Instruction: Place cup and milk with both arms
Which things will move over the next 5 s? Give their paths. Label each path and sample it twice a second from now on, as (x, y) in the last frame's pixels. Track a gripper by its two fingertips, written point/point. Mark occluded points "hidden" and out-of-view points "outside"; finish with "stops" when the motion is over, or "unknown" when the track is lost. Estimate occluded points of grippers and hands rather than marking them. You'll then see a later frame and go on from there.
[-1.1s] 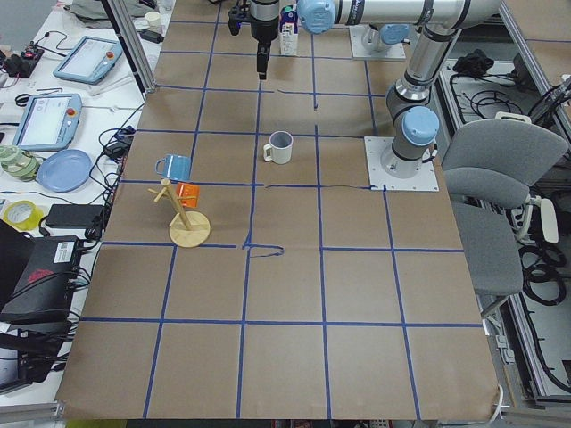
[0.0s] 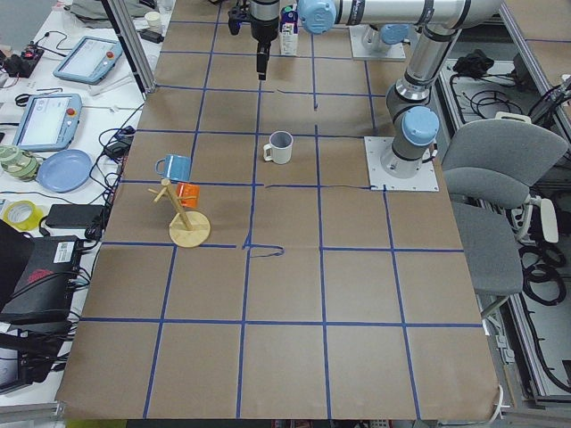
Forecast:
white mug: (279, 148) (279, 148) (279, 148) (279, 148) (279, 148) (279, 148) (279, 148) (279, 148) (275, 149) (270, 150) (252, 130)
left gripper: (262, 79)/(262, 73) (261, 80)/(261, 74) (261, 81)/(261, 74) (260, 81)/(260, 75) (261, 106)/(261, 99) (267, 128)/(266, 120) (274, 145)/(273, 135) (282, 161)/(280, 149) (277, 158)/(276, 147) (273, 154)/(272, 146) (258, 132)/(255, 125)

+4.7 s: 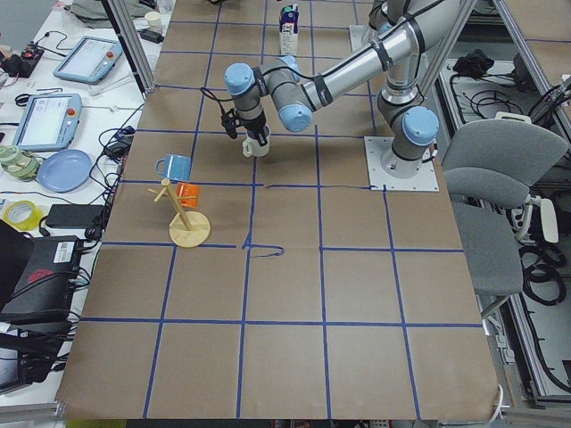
white mug: (257, 142) (248, 120) (239, 98) (236, 87) stops
blue and white milk carton: (288, 31) (288, 31) (288, 31) (288, 31) hidden hidden hidden hidden (238, 55) stops
left gripper: (262, 144)/(260, 137) (255, 120)/(251, 115) (247, 96)/(242, 93) (243, 85)/(238, 81) (242, 80)/(236, 77) (240, 77)/(234, 74) (239, 75)/(233, 71) (239, 76)/(236, 69) (243, 77)/(243, 70) (256, 76)/(255, 69) (265, 75)/(265, 68)
right gripper: outside outside (290, 14)/(289, 9) (289, 15)/(288, 10) (279, 18)/(279, 13) (265, 21)/(264, 15) (251, 24)/(250, 19) (243, 33)/(242, 28) (238, 39)/(237, 34) stops

